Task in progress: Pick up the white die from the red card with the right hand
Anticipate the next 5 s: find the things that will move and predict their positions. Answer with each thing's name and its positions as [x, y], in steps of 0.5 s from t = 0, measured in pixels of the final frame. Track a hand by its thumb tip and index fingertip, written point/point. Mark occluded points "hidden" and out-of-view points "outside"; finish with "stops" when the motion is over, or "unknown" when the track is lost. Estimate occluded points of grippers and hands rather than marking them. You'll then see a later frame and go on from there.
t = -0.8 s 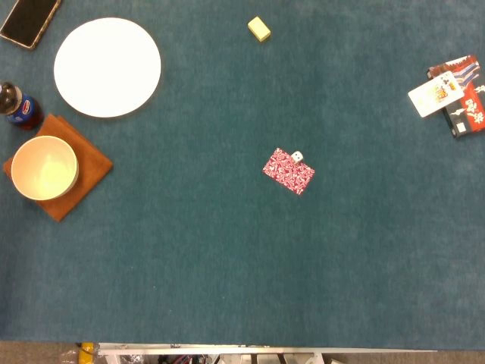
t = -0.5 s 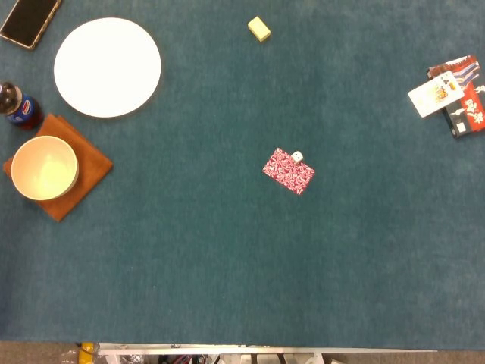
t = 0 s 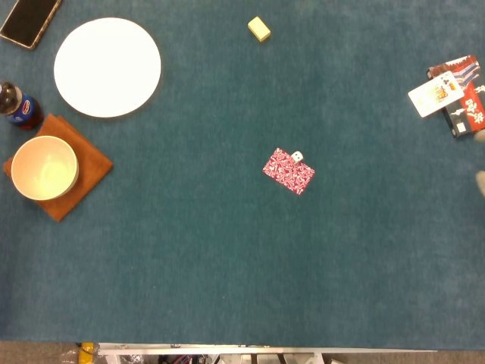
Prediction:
white die: [297, 157] [297, 157] [297, 157] [297, 157] [297, 157] [298, 154] [315, 148] [334, 138] [322, 133] hidden [358, 108]
white and black robot hand: [479, 174]/[477, 138] [402, 168]/[394, 146] [347, 163]/[337, 143] [312, 163]/[301, 144] [300, 164]/[290, 147] [299, 161]/[292, 147] [316, 154]/[312, 142] [335, 145]/[330, 130] [330, 141]/[317, 111] [365, 144]/[347, 95] [406, 148]/[391, 97]

